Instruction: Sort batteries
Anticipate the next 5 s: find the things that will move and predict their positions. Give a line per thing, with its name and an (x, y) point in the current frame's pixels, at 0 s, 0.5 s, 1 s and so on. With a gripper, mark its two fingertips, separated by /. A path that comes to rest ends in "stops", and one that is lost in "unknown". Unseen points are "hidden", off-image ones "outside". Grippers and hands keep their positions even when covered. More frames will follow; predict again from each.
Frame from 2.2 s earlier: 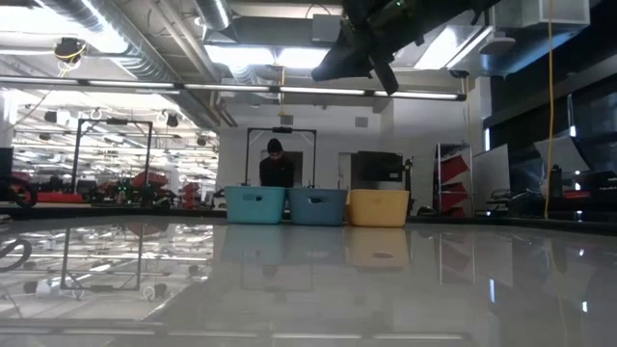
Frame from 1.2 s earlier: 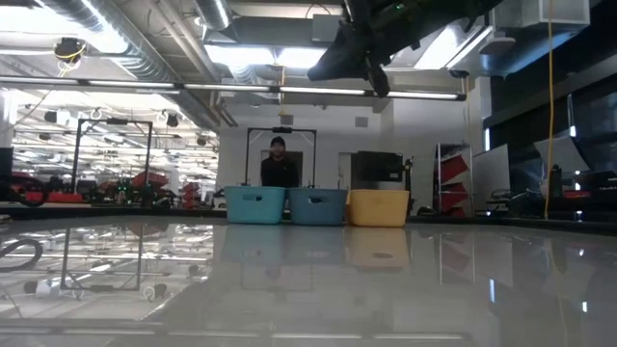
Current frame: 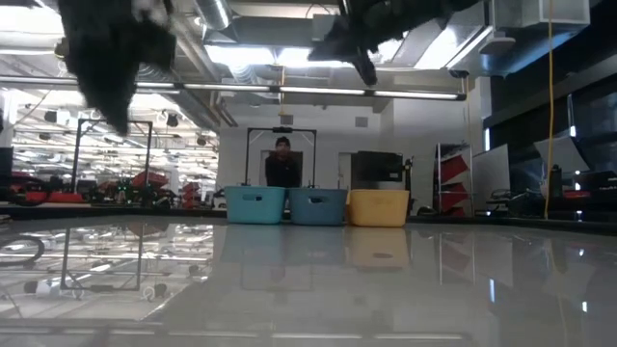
robot's left gripper: (124, 134)/(124, 134) (156, 142)/(156, 142) (210, 156)/(220, 154) (192, 179)/(203, 177) (186, 194)/(196, 193) (196, 191)/(206, 189) (223, 174)/(231, 174) (226, 171)/(235, 170) (224, 171)/(237, 165) (206, 150)/(216, 144) (70, 145)/(61, 138)
robot's right gripper: (307, 55)/(307, 55) (317, 77)/(317, 77) (322, 80)/(322, 80) (341, 106)/(341, 106) (367, 141)/(367, 141) (358, 141)/(358, 141) (341, 105)/(341, 105) stops

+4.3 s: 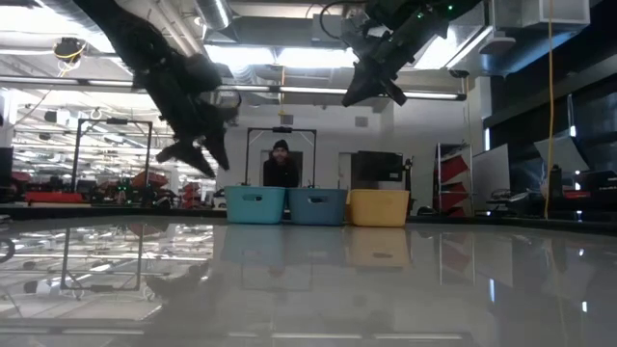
robot's left gripper: (215, 178)/(227, 171) (121, 141)/(122, 134) (23, 173)/outside outside outside outside (18, 206)/outside (10, 209)/outside outside outside (55, 199)/(53, 199)

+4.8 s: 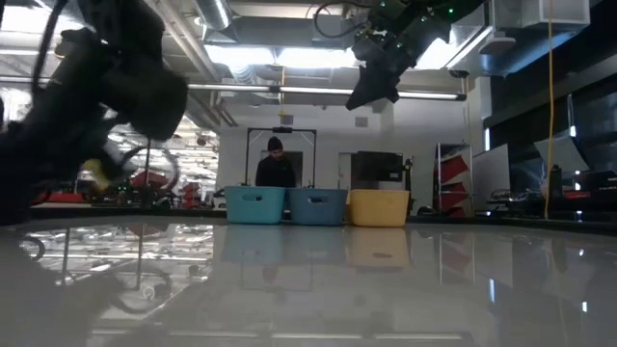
robot's left gripper: outside (177, 147)/(178, 146) (246, 160)/(248, 159) (247, 180)/(252, 176) (252, 156)/(262, 148) (131, 152)/(131, 148) (41, 178)/(39, 180) (24, 200)/(19, 207) (16, 206)/(4, 211) outside outside
robot's right gripper: (348, 107)/(348, 107) (355, 111)/(355, 111) (352, 108)/(352, 108) (356, 120)/(356, 120) stops

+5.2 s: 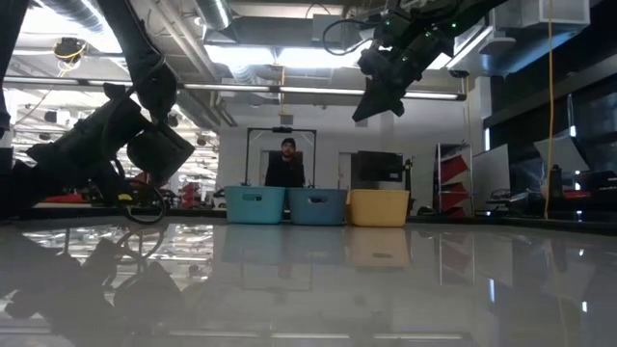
small battery: (5, 219) (5, 219) hidden hidden (22, 215) (179, 169) hidden hidden hidden hidden hidden
robot's left gripper: outside (5, 223)/outside (11, 223)/outside (10, 224)/outside (24, 218)/(13, 221) (171, 173)/(175, 167) (254, 183)/(265, 177) (257, 164)/(271, 158) (216, 144)/(221, 137) (151, 145)/(141, 142) (74, 170)/(50, 174)

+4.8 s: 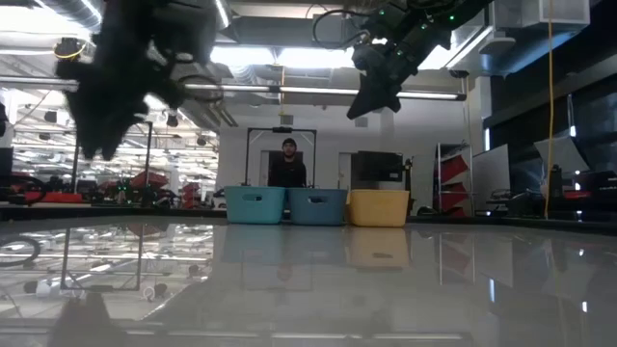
robot's left gripper: (110, 159)/(92, 159) (27, 181)/outside (52, 182)/(12, 182) (20, 185)/outside outside (1, 211)/outside (0, 213)/outside outside outside outside outside

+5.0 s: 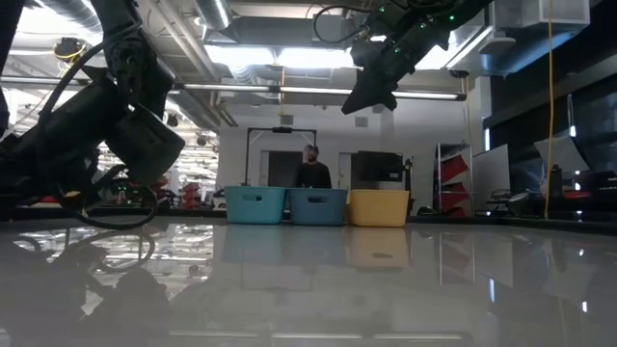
dark battery: hidden hidden hidden (238, 140) (318, 149) (316, 162) hidden hidden hidden hidden hidden
robot's left gripper: outside outside (78, 189)/(61, 189) (245, 134)/(255, 126) (316, 159)/(327, 152) (310, 166)/(321, 163) (305, 165)/(321, 163) (271, 137)/(277, 132) (139, 157)/(128, 151) (3, 187)/outside outside
robot's right gripper: (344, 111)/(344, 111) (344, 111)/(344, 111) (345, 112)/(345, 112) (353, 116)/(353, 116) (359, 118)/(359, 118) stops

